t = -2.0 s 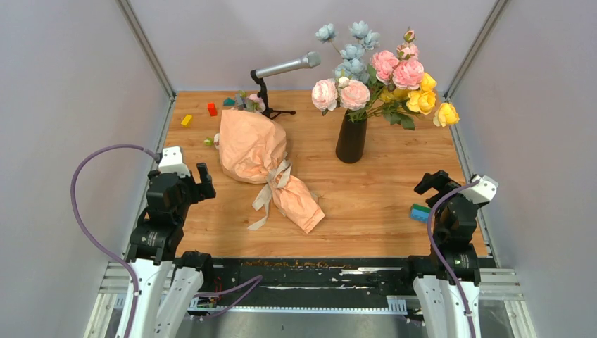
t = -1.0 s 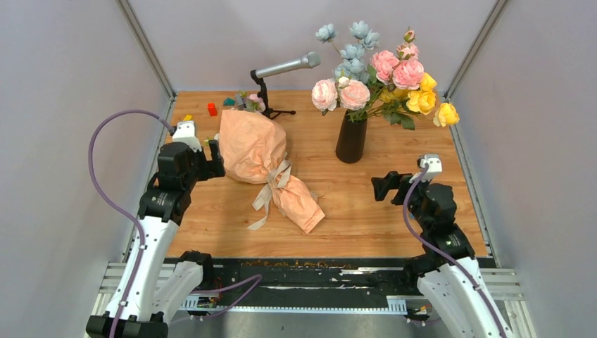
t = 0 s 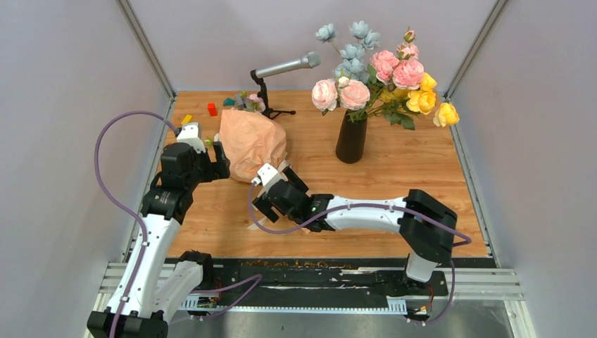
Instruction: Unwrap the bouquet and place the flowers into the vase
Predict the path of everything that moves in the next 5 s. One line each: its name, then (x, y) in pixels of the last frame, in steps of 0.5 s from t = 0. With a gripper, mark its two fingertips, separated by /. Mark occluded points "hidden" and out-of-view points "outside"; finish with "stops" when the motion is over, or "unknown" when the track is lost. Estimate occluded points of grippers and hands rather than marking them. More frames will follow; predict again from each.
bouquet in peach wrapping paper: (264, 161) (264, 161) (264, 161) (266, 162) (270, 169) (272, 175) (272, 175) (272, 175) (272, 175) (274, 176) (265, 162)
cream ribbon: (271, 190) (271, 190) (271, 190) (272, 193) (277, 202) (279, 211) (279, 213) (279, 213) (279, 212) (280, 213) (267, 200)
robot's left gripper: (201, 164)/(228, 161) (201, 164)/(228, 161) (201, 165)/(229, 162) (201, 166)/(229, 163) (203, 167)/(230, 164) (205, 167)/(232, 165) (203, 168)/(230, 165) (203, 168)/(230, 164) (207, 168)/(232, 165) (212, 174)/(236, 170) (238, 187)/(258, 183)
robot's right gripper: (269, 204)/(290, 184) (273, 218)/(289, 196) (280, 211)/(295, 193) (295, 205)/(298, 202) (307, 213)/(308, 212) (286, 210)/(306, 190) (282, 196)/(297, 176) (282, 200)/(295, 180) (287, 194)/(289, 191) (291, 196)/(292, 194) (279, 188)/(281, 187)

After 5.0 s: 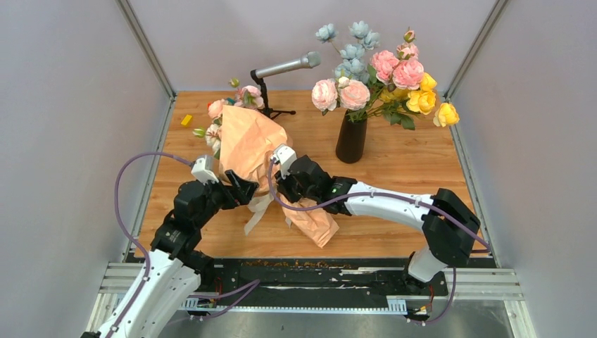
bouquet in peach wrapping paper: (265, 162) (267, 156) (268, 154) (268, 154) (268, 154) (258, 149) (244, 144) (215, 160) (235, 173) (249, 177) (260, 177)
cream ribbon: (267, 200) (267, 193) (266, 191) (265, 191) (264, 191) (255, 185) (240, 180) (213, 200) (229, 198) (239, 196) (248, 195)
robot's left gripper: (237, 187)/(258, 183) (249, 182)/(267, 179) (256, 172)/(270, 171) (264, 169)/(277, 167) (270, 167)/(276, 166) (268, 165)/(275, 163) (247, 150)/(254, 148) (216, 164)/(223, 163) (233, 169)/(239, 169) (247, 169)/(263, 167) (254, 169)/(279, 166)
robot's right gripper: (279, 188)/(281, 186) (280, 184)/(282, 182) (276, 182)/(278, 181) (272, 188)/(274, 186) (272, 188)/(274, 186) (271, 191)/(286, 177) (292, 186)/(314, 168) (311, 189)/(335, 173) (315, 195)/(339, 179) (322, 201)/(345, 185) (325, 204)/(349, 187)

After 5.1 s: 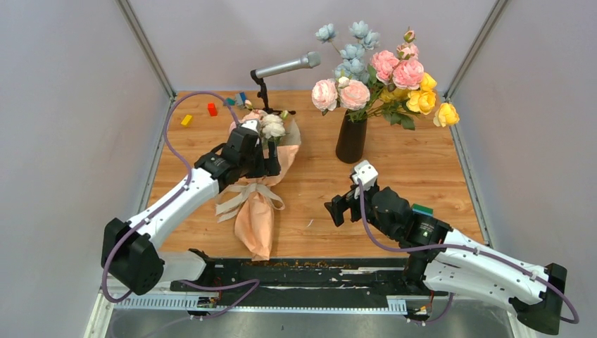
bouquet in peach wrapping paper: (262, 177) (276, 177) (276, 177) (279, 173) (282, 168) stops
cream ribbon: (249, 195) (261, 196) (261, 196) (269, 191) (277, 187) (281, 184) stops
robot's left gripper: (254, 170)/(280, 168) (240, 174)/(264, 175) (226, 179)/(252, 183) (223, 179)/(249, 183) (236, 185)/(260, 189) (246, 201)/(267, 201) (244, 198)/(263, 196) (247, 204)/(259, 202) (247, 186)/(247, 186) (234, 172)/(255, 167) (249, 182)/(266, 180)
robot's right gripper: (326, 204)/(350, 187) (301, 222)/(322, 206) (274, 242)/(293, 228) (277, 240)/(287, 235) (292, 228)/(292, 227) (306, 215)/(317, 209) (308, 215)/(322, 207) stops

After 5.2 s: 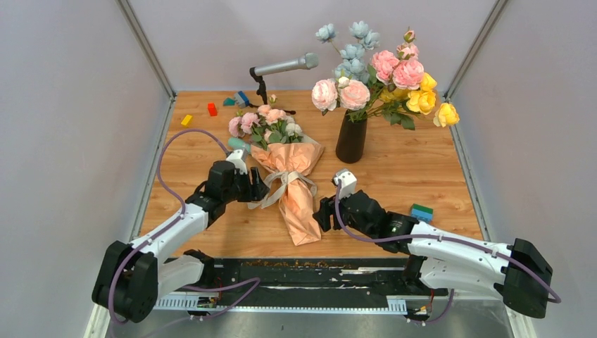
robot's left gripper: (254, 189)/(269, 189) (264, 193)/(275, 195) (268, 193)/(280, 196) (271, 192)/(284, 196) (278, 192)/(283, 194) (280, 189)/(280, 189) (275, 183)/(284, 185) (275, 180)/(288, 182) (280, 183)/(287, 184) (285, 175)/(285, 175) (276, 183)/(276, 183)
robot's right gripper: (313, 215)/(328, 207) (313, 215)/(328, 207) (313, 215)/(328, 207) (313, 215)/(328, 207) (313, 216)/(328, 207) (313, 216)/(328, 208) (314, 215)/(328, 207) (314, 214)/(329, 206) (315, 215)/(330, 207) (317, 213)/(333, 205) (298, 191)/(318, 183)

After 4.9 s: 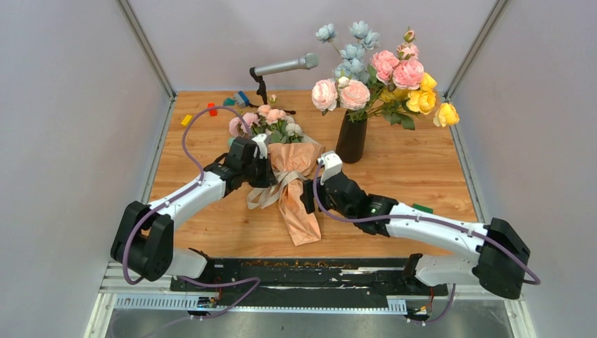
robot's left gripper: (277, 182)/(277, 182) (274, 186)/(274, 186) (273, 188)/(273, 188) (272, 188)/(272, 188) (273, 189)/(273, 189) (274, 188)/(274, 188) (274, 189)/(274, 189) (272, 190)/(272, 190) (270, 191)/(270, 191) (266, 192)/(266, 192) (264, 190)/(264, 190)
robot's right gripper: (302, 196)/(321, 188) (286, 183)/(305, 175) (300, 174)/(317, 170) (316, 180)/(337, 174) (286, 179)/(306, 168) (282, 182)/(299, 173) (286, 181)/(295, 176) (288, 178)/(294, 175) (296, 181)/(297, 181) (303, 185)/(304, 185) (308, 185)/(309, 185)

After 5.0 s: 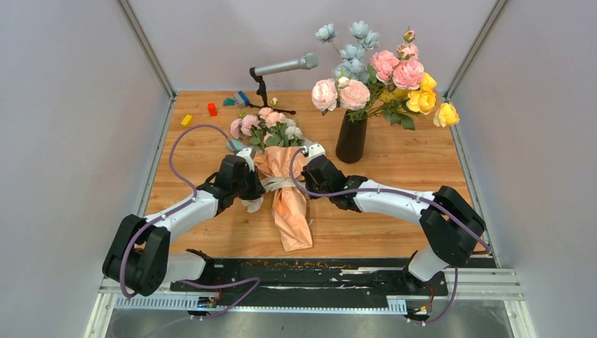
cream ribbon: (275, 188) (277, 187) (279, 187) (282, 186) (287, 185) (292, 185) (295, 184) stops
robot's left gripper: (264, 190)/(264, 190) (259, 192)/(259, 192) (252, 191)/(252, 191) (246, 191)/(246, 191) (241, 191)/(241, 191) (236, 190)/(236, 190) (231, 192)/(231, 192) (226, 187)/(226, 187) (221, 190)/(221, 190) (216, 191)/(216, 191) (208, 190)/(208, 190)
robot's right gripper: (308, 185)/(308, 185) (316, 187)/(316, 186) (326, 187)/(327, 187) (337, 187)/(337, 187) (351, 184)/(352, 184) (363, 183)/(364, 184) (370, 183)/(371, 183) (373, 184)/(374, 184) (376, 183)/(377, 183) (385, 183)/(386, 183) (401, 183)/(402, 184)

